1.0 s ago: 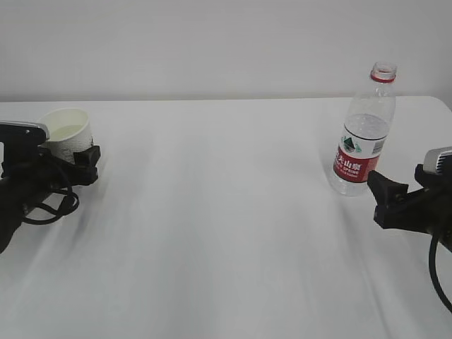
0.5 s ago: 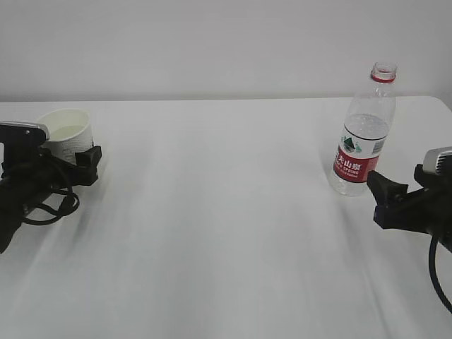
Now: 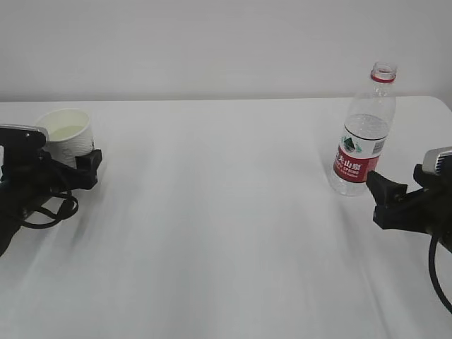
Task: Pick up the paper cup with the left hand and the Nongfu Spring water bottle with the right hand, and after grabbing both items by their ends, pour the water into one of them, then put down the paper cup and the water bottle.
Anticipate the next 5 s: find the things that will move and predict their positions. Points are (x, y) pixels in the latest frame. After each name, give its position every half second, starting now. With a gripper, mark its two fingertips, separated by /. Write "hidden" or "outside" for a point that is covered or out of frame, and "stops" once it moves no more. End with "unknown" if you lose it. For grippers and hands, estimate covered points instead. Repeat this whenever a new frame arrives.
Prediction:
robot's left gripper: (59, 152)/(97, 155) (59, 155)/(97, 158) (51, 164)/(90, 167) (34, 166)/(76, 169) (19, 152)/(63, 155) outside/(45, 116) outside/(18, 89) outside outside outside outside
robot's right gripper: (373, 180)/(414, 173) (373, 180)/(414, 173) (373, 180)/(414, 173) (372, 180)/(413, 173) (381, 163)/(424, 156) (398, 141)/(444, 134) (423, 127)/outside outside outside outside outside

